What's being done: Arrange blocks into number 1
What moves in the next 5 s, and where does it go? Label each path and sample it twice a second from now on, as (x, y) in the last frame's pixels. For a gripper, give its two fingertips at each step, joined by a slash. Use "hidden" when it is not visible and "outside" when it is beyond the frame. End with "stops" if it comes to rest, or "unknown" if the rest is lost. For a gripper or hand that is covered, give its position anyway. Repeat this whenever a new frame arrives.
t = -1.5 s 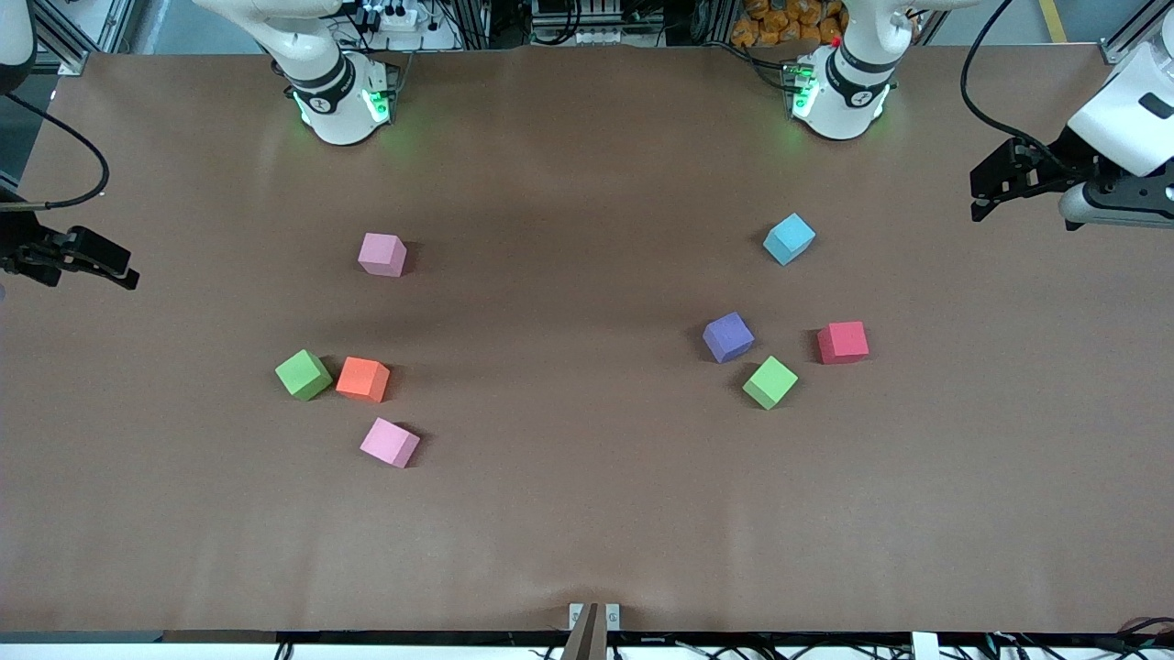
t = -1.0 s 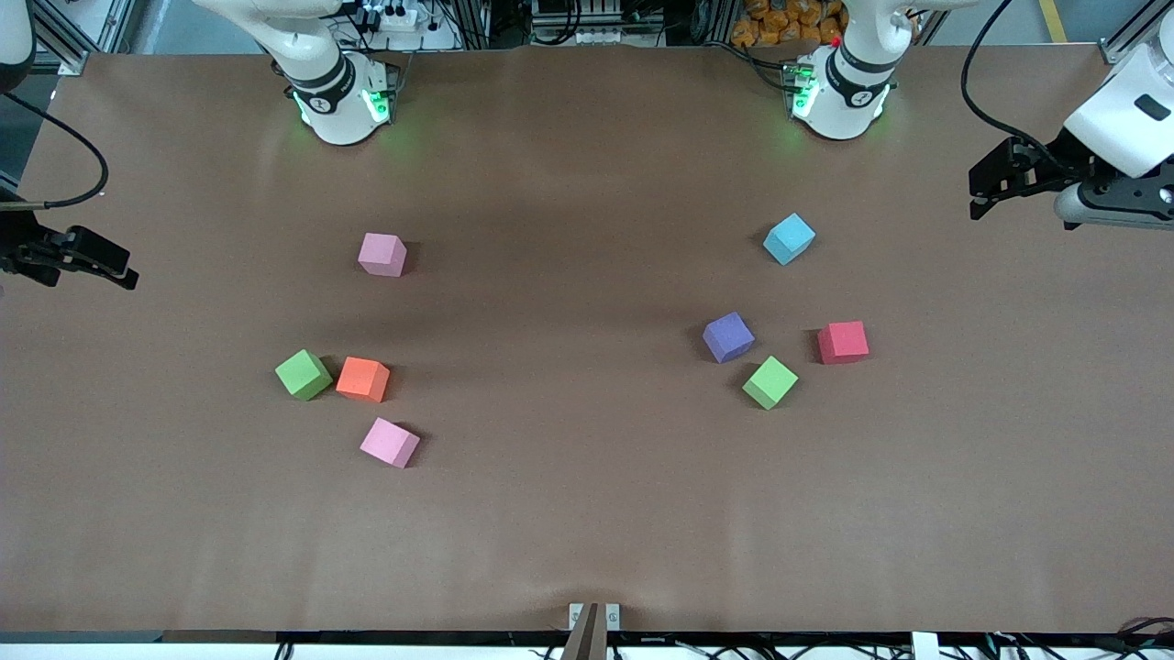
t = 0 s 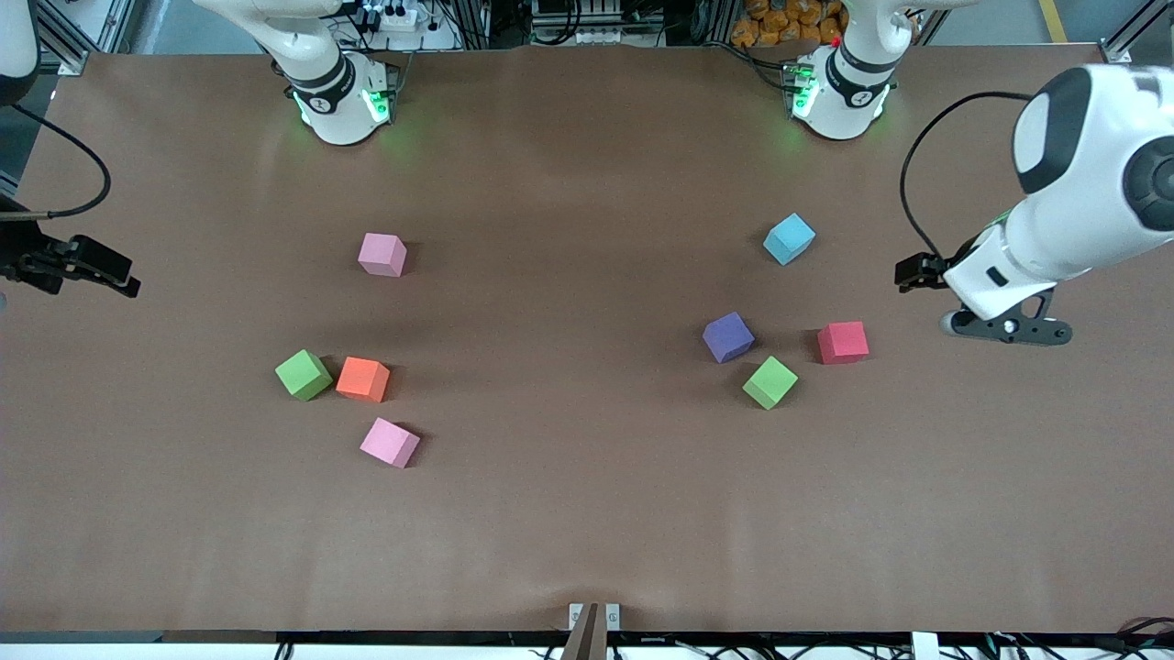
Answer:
red block: (842, 341) (842, 341) (842, 341) (842, 341) (842, 341) (842, 341) (842, 342) (835, 346) (748, 306) (669, 272) (603, 248)
robot's left gripper: (903, 289)/(968, 296) (885, 307)/(943, 312) (854, 332)/(907, 334) (835, 341)/(886, 340) (824, 342)/(873, 341) (818, 340)/(865, 339) (825, 343)/(855, 343) (822, 344)/(855, 345) (727, 307)/(759, 306) (622, 248)/(653, 245) (562, 230)/(591, 230)
robot's right gripper: (63, 289)/(134, 292) (79, 326)/(147, 330) (105, 354)/(169, 358) (172, 369)/(230, 369) (207, 370)/(262, 353) (259, 370)/(307, 349) (270, 367)/(315, 342) (251, 383)/(295, 356) (259, 387)/(302, 359) (277, 386)/(318, 358) (283, 387)/(324, 359)

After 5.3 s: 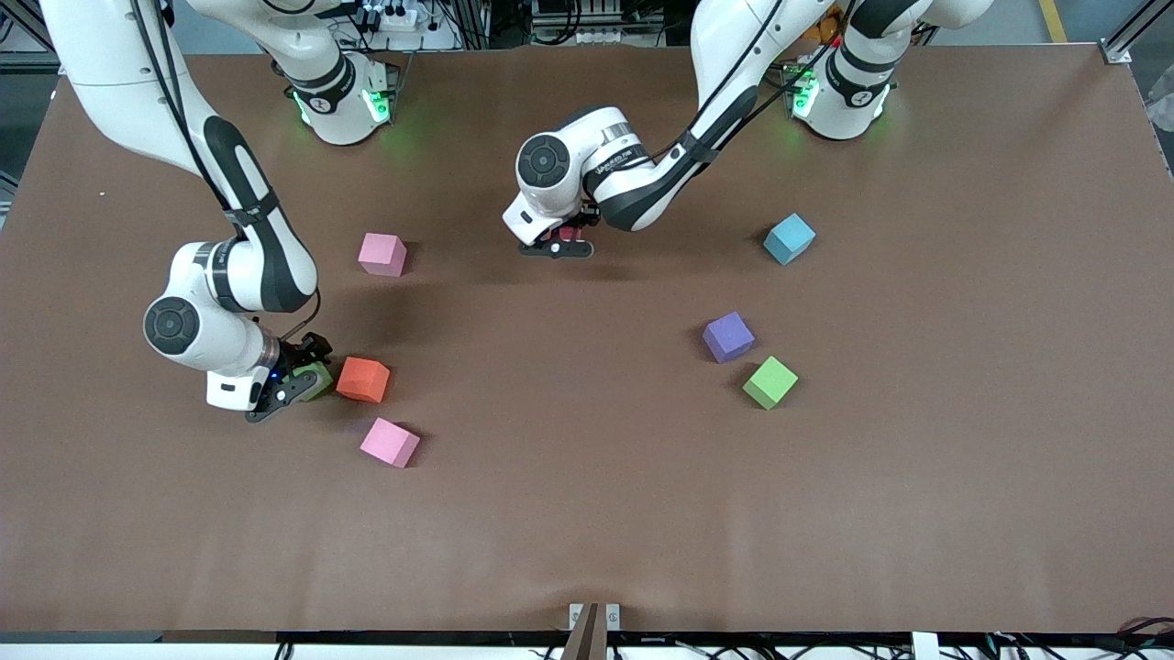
red block: (567, 235) (569, 257) (570, 273) stops
green block: (306, 378) (287, 385) (280, 388) (305, 378) (390, 356) (478, 328) (558, 301) stops
robot's left gripper: (549, 224)/(577, 224) (544, 246)/(573, 245) (553, 263)/(581, 264) (541, 259)/(586, 261) (576, 302)/(624, 295) (657, 347)/(702, 323) (704, 368)/(746, 340) (716, 367)/(754, 335) (712, 357)/(748, 325) (712, 351)/(747, 320) (705, 348)/(741, 318)
robot's right gripper: (286, 385)/(324, 359) (274, 386)/(302, 370) (260, 388)/(293, 379) (288, 373)/(322, 371) (375, 350)/(407, 355) (484, 304)/(514, 311) (546, 294)/(575, 299) (553, 296)/(582, 300) (551, 297)/(581, 300) (545, 297)/(585, 299) (524, 310)/(572, 317)

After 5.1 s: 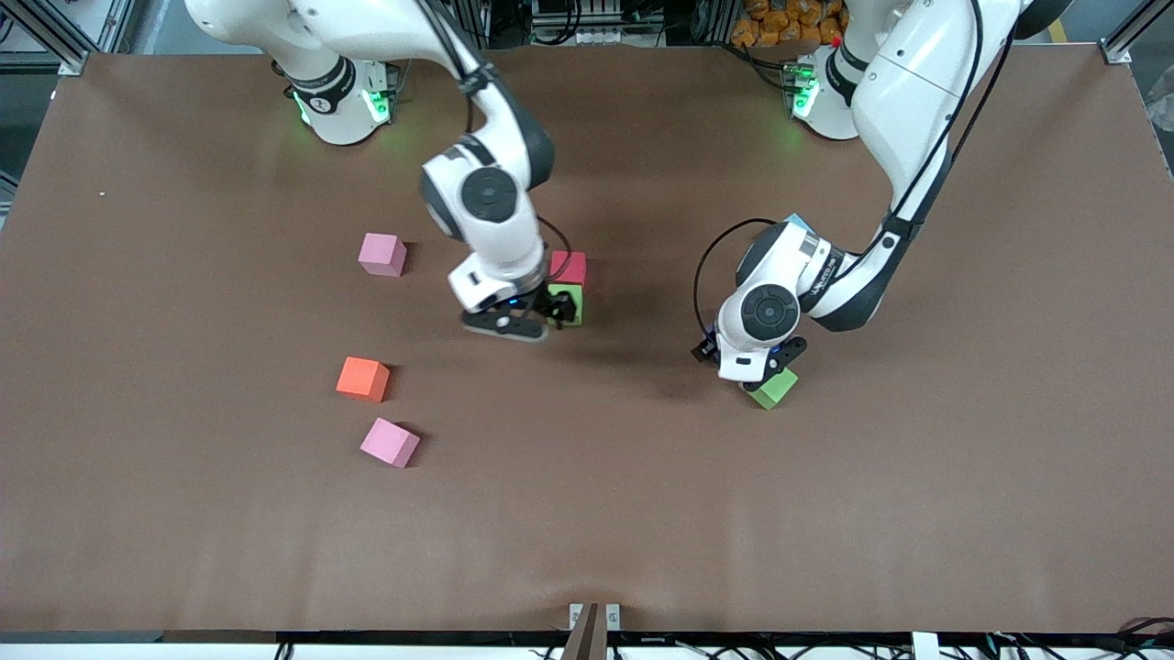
purple block: (728, 335) hidden hidden (613, 244) (579, 208) (572, 219) (572, 229) (571, 236) stops
orange block: (361, 379) (361, 379) (361, 379) (361, 379) (361, 379) (361, 379) (351, 380) (339, 381) (333, 381) (363, 379) (394, 377)
robot's left gripper: (705, 348)/(741, 318) (711, 342)/(734, 323) (689, 332)/(714, 315) (605, 265)/(635, 255) (553, 203)/(582, 200) (556, 212)/(584, 208) (555, 227)/(582, 222) (560, 237)/(587, 233) (556, 241)/(583, 237) (556, 245)/(583, 241) (545, 248)/(588, 242)
robot's right gripper: (510, 315)/(559, 323) (385, 350)/(434, 366) (265, 383)/(314, 399) (297, 388)/(348, 396) (317, 386)/(366, 394) (329, 387)/(376, 395) (339, 388)/(371, 394) (335, 392)/(364, 398) (304, 388)/(336, 395) (338, 388)/(370, 397) (355, 386)/(385, 397)

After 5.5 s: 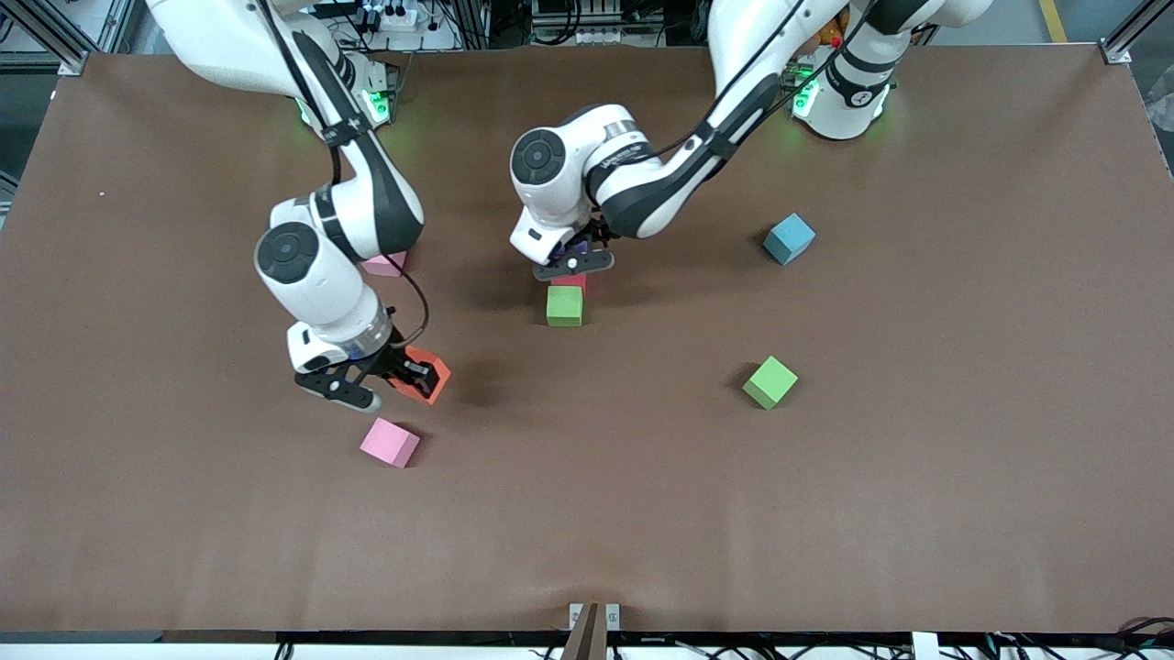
orange block: (422, 376) (495, 365) (536, 347) (558, 339) (568, 334) stops
robot's left gripper: (555, 253)/(602, 243) (646, 330)/(692, 304) (735, 378)/(774, 343) (745, 400)/(779, 362) (751, 406)/(782, 368) (755, 402)/(786, 364) (765, 403)/(795, 365) (762, 397)/(793, 360) (757, 399)/(787, 363) (760, 395)/(780, 371) (718, 374)/(741, 353)
robot's right gripper: (399, 383)/(428, 393) (476, 373)/(507, 378) (517, 362)/(549, 363) (538, 353)/(570, 352) (546, 348)/(577, 347) (550, 344)/(584, 343) (526, 361)/(575, 364) (411, 399)/(459, 415) (287, 384)/(337, 405) (201, 353)/(258, 365) (151, 317)/(213, 324)

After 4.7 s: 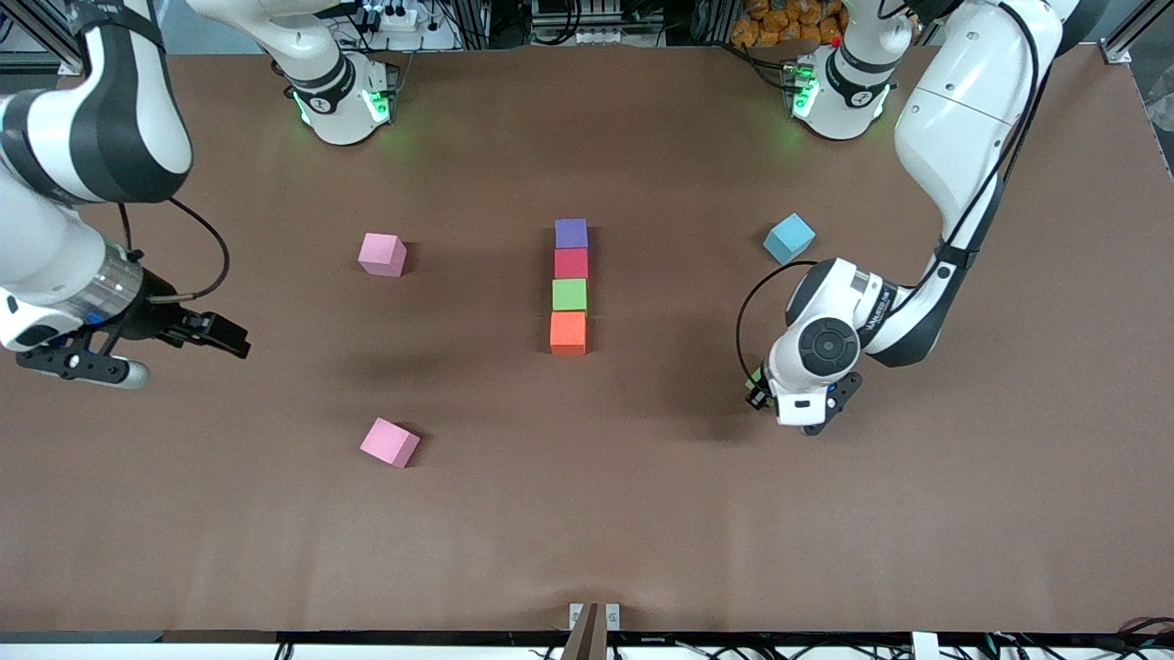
green block: (772, 383) hidden hidden (570, 168) (570, 178) (572, 194) (574, 204) stops
robot's left gripper: (757, 394)/(777, 370) (669, 333)/(694, 314) (572, 203)/(601, 189) (553, 172)/(582, 165) (551, 177)/(579, 173) (558, 194)/(586, 190) (559, 204)/(587, 201) (556, 211)/(584, 208) (549, 214)/(587, 211) (546, 214)/(589, 209) (552, 209)/(601, 199)
robot's right gripper: (183, 340)/(241, 349) (126, 301)/(189, 307) (82, 283)/(147, 291) (46, 275)/(119, 280) (43, 274)/(116, 280) (43, 274)/(116, 280) (46, 274)/(119, 280) stops

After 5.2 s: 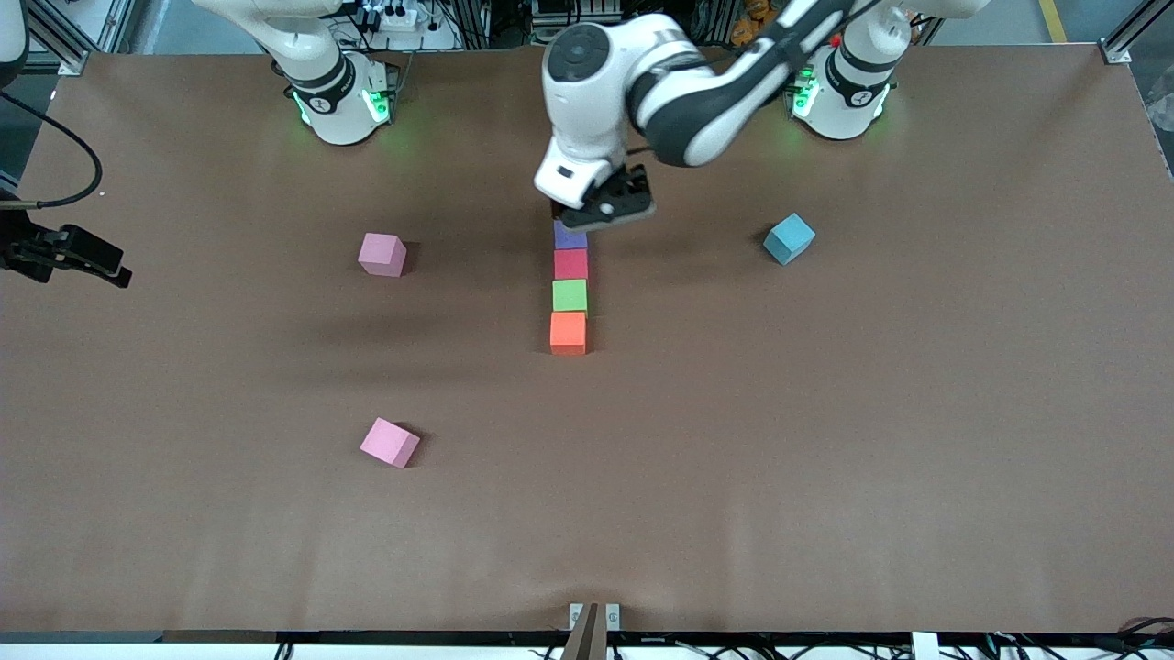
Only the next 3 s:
robot's left gripper: (574, 223)/(626, 211) (682, 293)/(741, 277) (758, 312)/(819, 297) (842, 300)/(906, 289) (912, 284)/(981, 273) (953, 244)/(1034, 239) (943, 207)/(1025, 210)

